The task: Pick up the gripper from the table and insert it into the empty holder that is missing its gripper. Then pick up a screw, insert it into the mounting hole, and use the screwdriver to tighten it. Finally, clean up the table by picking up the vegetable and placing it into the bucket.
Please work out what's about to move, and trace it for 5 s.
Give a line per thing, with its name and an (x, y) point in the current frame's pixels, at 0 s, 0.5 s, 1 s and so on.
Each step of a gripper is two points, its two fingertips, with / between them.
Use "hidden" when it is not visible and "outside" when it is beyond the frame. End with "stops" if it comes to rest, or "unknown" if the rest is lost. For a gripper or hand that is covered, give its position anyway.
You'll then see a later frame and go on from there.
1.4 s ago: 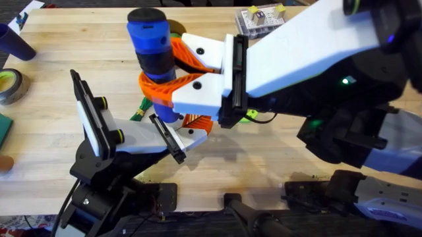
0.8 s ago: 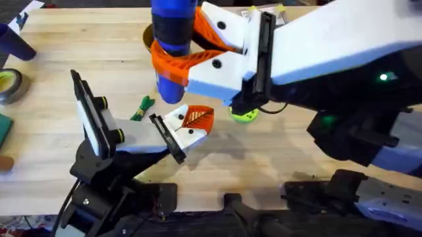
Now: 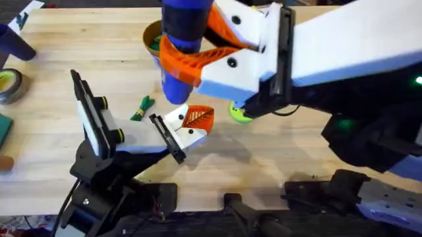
blue electric screwdriver: (182, 43) (178, 46) (177, 49) (177, 51) (177, 52) (176, 53) (175, 54) (175, 56) stops
right gripper: (162, 38)/(183, 16) (160, 48)/(179, 25) (160, 54)/(178, 31) (160, 55)/(178, 33) (160, 55)/(177, 33) (159, 57)/(176, 35) (158, 57)/(175, 36) (158, 58)/(174, 37) stops

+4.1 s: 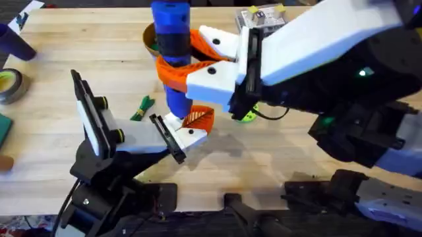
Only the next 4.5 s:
blue electric screwdriver: (175, 56) (174, 57) (173, 57) (173, 50) (184, 48) (231, 63) (279, 77) (282, 91) stops
right gripper: (158, 59)/(173, 38) (157, 60)/(172, 38) (156, 61)/(171, 39) (155, 46)/(174, 25) (164, 38)/(186, 19) (215, 56)/(231, 40) (265, 73)/(276, 61) (265, 92)/(276, 81) (262, 97)/(274, 86) (260, 102)/(278, 73)

